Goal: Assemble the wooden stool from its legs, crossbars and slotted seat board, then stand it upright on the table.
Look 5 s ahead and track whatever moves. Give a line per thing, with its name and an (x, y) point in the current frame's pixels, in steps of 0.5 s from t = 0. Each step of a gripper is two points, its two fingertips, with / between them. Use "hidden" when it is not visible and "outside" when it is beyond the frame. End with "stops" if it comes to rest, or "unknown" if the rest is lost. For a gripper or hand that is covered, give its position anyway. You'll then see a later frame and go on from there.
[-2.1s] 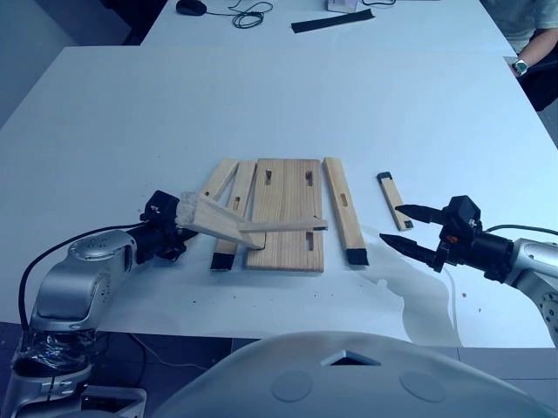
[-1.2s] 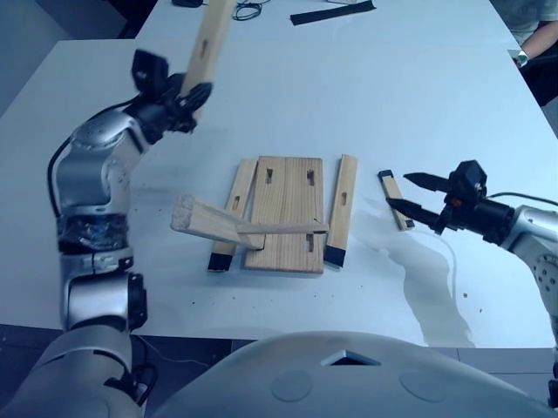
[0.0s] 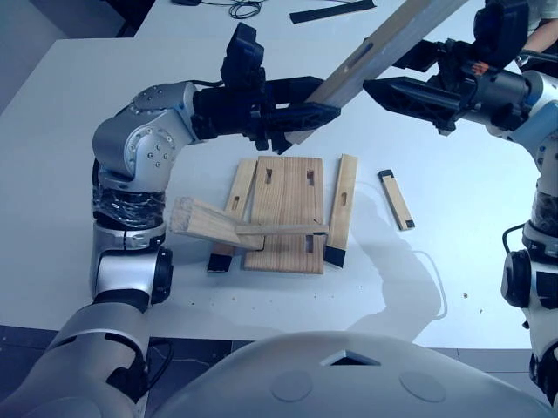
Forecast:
wooden stool leg: (373, 59) (386, 64) (393, 65) (397, 62) (426, 121) (400, 193) (377, 214) (363, 220) stops
left gripper: (326, 81)/(341, 111) (333, 90)/(347, 119) (333, 97)/(345, 128) (325, 90)/(335, 124) (232, 130)/(247, 160) (218, 172)/(231, 203) (223, 178)/(234, 209) (226, 175)/(236, 206) (227, 173)/(236, 205) stops
right gripper: (377, 54)/(363, 84) (353, 58)/(352, 89) (345, 67)/(347, 94) (353, 64)/(349, 88) (381, 123)/(376, 150) (359, 190)/(356, 219) (341, 207)/(337, 236) (330, 211)/(326, 241) (330, 213)/(326, 242) stops

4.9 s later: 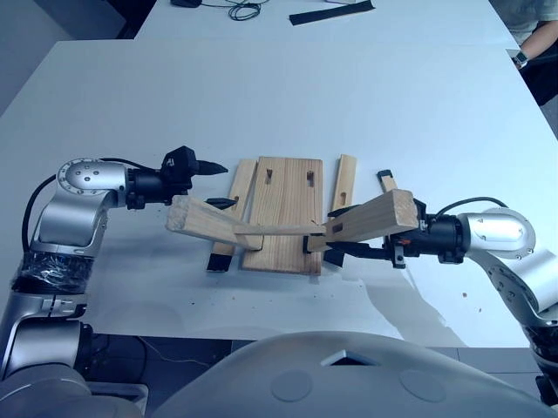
slotted wooden seat board: (286, 215) (289, 216) (290, 216) (291, 217) (292, 217) (291, 217) (292, 212) (293, 207) (295, 202) (296, 197) (296, 196)
wooden stool leg: (214, 224) (220, 227) (222, 231) (224, 232) (225, 231) (228, 227) (229, 218) (231, 210) (233, 203) (236, 195) (235, 192)
wooden crossbar: (279, 230) (285, 231) (289, 232) (291, 233) (292, 233) (293, 231) (294, 222) (294, 215) (295, 209) (296, 202) (295, 200)
wooden stool leg: (362, 222) (365, 223) (363, 224) (362, 226) (362, 226) (358, 224) (357, 212) (356, 204) (356, 197) (356, 191) (354, 191)
left gripper: (228, 170)/(237, 202) (232, 170)/(241, 203) (234, 170)/(243, 202) (205, 168)/(215, 202) (214, 204)/(216, 252) (250, 209)/(248, 251) (254, 202)/(256, 242) (256, 197)/(260, 234) (257, 191)/(263, 226) (258, 185)/(266, 219) (256, 183)/(264, 215)
right gripper: (327, 214)/(325, 244) (330, 216)/(329, 245) (328, 218)/(328, 247) (328, 220)/(328, 248) (328, 220)/(329, 249) (325, 219)/(326, 248) (325, 210)/(327, 238) (325, 204)/(327, 230) (326, 198)/(328, 223) (326, 192)/(329, 217) (324, 192)/(327, 216)

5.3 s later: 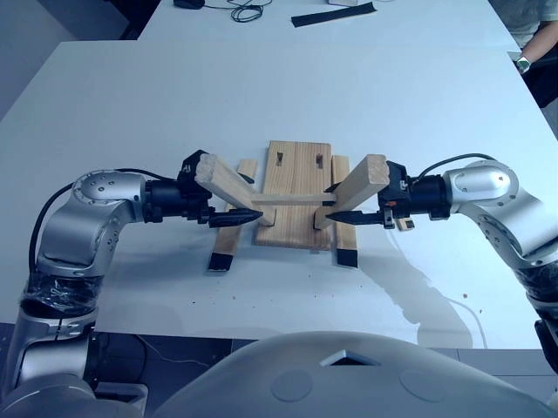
slotted wooden seat board: (296, 195) (288, 186) (295, 190) (305, 197) (299, 201) (299, 203) (300, 203) (303, 203) (306, 203) (303, 201) (300, 199)
wooden stool leg: (234, 190) (240, 163) (248, 153) (257, 146) (242, 165) (238, 171) (237, 175) (240, 179) (244, 181) (241, 181) (237, 180)
wooden crossbar: (294, 199) (289, 199) (296, 199) (306, 199) (298, 193) (296, 193) (296, 195) (298, 196) (302, 197) (298, 198) (294, 199)
wooden stool leg: (352, 192) (342, 226) (352, 234) (366, 236) (361, 200) (359, 191) (359, 191) (361, 190) (366, 190) (360, 194) (353, 198)
wooden stool leg: (234, 214) (226, 212) (221, 211) stops
wooden stool leg: (344, 211) (342, 210) (352, 220) (364, 233) (366, 233) (367, 233) (367, 232) (365, 225) (359, 212) stops
wooden crossbar with black ends: (396, 200) (396, 200) hidden hidden hidden hidden hidden (468, 235) stops
left gripper: (255, 182)/(263, 213) (261, 163)/(270, 198) (267, 166)/(280, 202) (273, 175)/(290, 211) (259, 189)/(274, 224) (255, 194)/(269, 230) (254, 196)/(267, 233) (256, 196)/(268, 232) (256, 192)/(268, 228) (253, 194)/(264, 231) (250, 196)/(260, 234)
right gripper: (323, 192)/(325, 216) (320, 213)/(310, 238) (320, 215)/(308, 245) (321, 211)/(310, 247) (337, 199)/(328, 233) (357, 207)/(349, 239) (381, 212)/(375, 243) (408, 186)/(402, 216) (383, 171)/(375, 200) (369, 175)/(360, 206) (354, 179)/(345, 212)

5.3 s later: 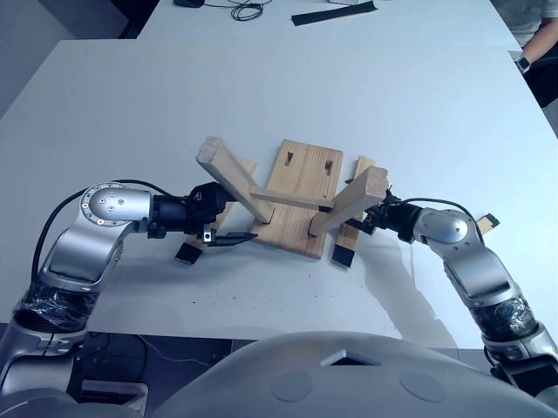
slotted wooden seat board: (298, 198) (302, 198) (308, 196) (308, 196) (308, 196) (320, 202) (325, 204) (325, 204) (325, 204) (325, 204) (320, 200)
wooden stool leg: (235, 180) (242, 185) (258, 189) (258, 189) (258, 189) (269, 192) (273, 195) (271, 196) (271, 196) (271, 196) (267, 189)
wooden crossbar: (292, 199) (299, 201) (315, 199) (315, 199) (315, 199) (327, 205) (331, 210) (330, 211) (330, 211) (330, 211) (325, 204)
wooden stool leg: (350, 200) (358, 199) (377, 191) (377, 191) (377, 191) (390, 202) (395, 210) (396, 212) (396, 212) (396, 212) (388, 202)
wooden stool leg: (354, 212) (371, 206) (371, 206) (371, 206) (371, 206) (378, 209) stops
left gripper: (248, 198)/(258, 235) (256, 210)/(265, 248) (255, 199)/(273, 235) (183, 145)/(228, 159) (157, 140)/(212, 147) (204, 122)/(256, 142) (207, 133)/(255, 156) (197, 147)/(243, 170) (205, 128)/(253, 154) (219, 122)/(266, 152) (223, 111)/(270, 143)
right gripper: (345, 181)/(336, 216) (377, 184)/(363, 212) (416, 121)/(383, 143) (467, 155)/(422, 160) (484, 161)/(424, 163) (451, 132)/(388, 140) (458, 154)/(398, 174) (427, 192)/(379, 239) (456, 184)/(418, 229) (445, 155)/(414, 216) (427, 157)/(396, 213)

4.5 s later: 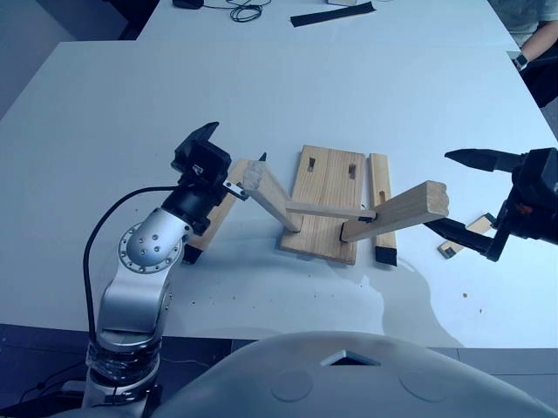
slotted wooden seat board: (325, 204) (320, 200) (311, 195) (306, 193) stops
wooden crossbar: (330, 211) (325, 204) (322, 198) (321, 196) (322, 197) (322, 197) (323, 198) (323, 196) stops
wooden stool leg: (396, 212) (388, 202) (382, 188) (380, 181) (381, 181) (382, 181) (382, 181) (382, 179) (381, 172) stops
left gripper: (219, 122)/(266, 152) (223, 111)/(270, 143) (233, 121)/(276, 154) (237, 129)/(278, 162) (236, 127)/(278, 160) (239, 126)/(281, 159) stops
right gripper: (445, 155)/(414, 216) (427, 157)/(396, 213) (419, 150)/(384, 202) (398, 160)/(366, 208) (363, 186)/(341, 230) (334, 200)/(321, 222) (338, 180)/(320, 197) (341, 174)/(313, 195) (338, 174)/(311, 194) (335, 172)/(309, 192) (389, 126)/(357, 147)

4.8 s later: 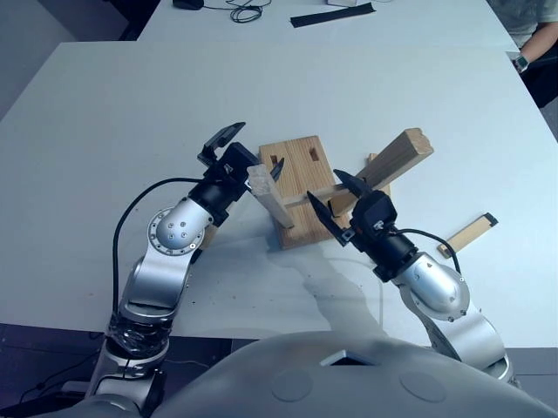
slotted wooden seat board: (303, 192) (303, 192) (303, 192) (297, 196) (291, 201) (301, 214) (310, 225) (310, 227) (311, 227) (312, 227) (313, 234)
wooden stool leg: (271, 197) (271, 197) (271, 197) (254, 202) (236, 206) (235, 211) (238, 220) (241, 228) (239, 223) (236, 217) (236, 209)
wooden crossbar: (324, 192) (324, 192) (324, 192) (310, 201) (297, 209) (296, 227) (301, 243) (305, 246) (302, 244) (298, 242) (289, 246)
wooden stool leg: (382, 172) (382, 172) (382, 172) (369, 185) (357, 197) (356, 233) (364, 258) (370, 257) (366, 257) (360, 259) (344, 282)
left gripper: (245, 123)/(284, 158) (235, 129)/(276, 160) (222, 132)/(265, 160) (216, 126)/(261, 152) (210, 120)/(257, 144) (200, 126)/(244, 154) (207, 154)/(231, 193) (228, 186)/(227, 237) (229, 184)/(231, 233) (228, 180)/(233, 227) (226, 171)/(234, 219)
right gripper: (333, 170)/(307, 191) (473, 60)/(433, 81) (436, 106)/(403, 138) (418, 127)/(387, 159) (399, 148)/(371, 180) (420, 180)/(396, 206) (428, 213)/(412, 242) (405, 230)/(399, 272) (389, 230)/(385, 272) (372, 231)/(371, 274) (348, 249)/(350, 296)

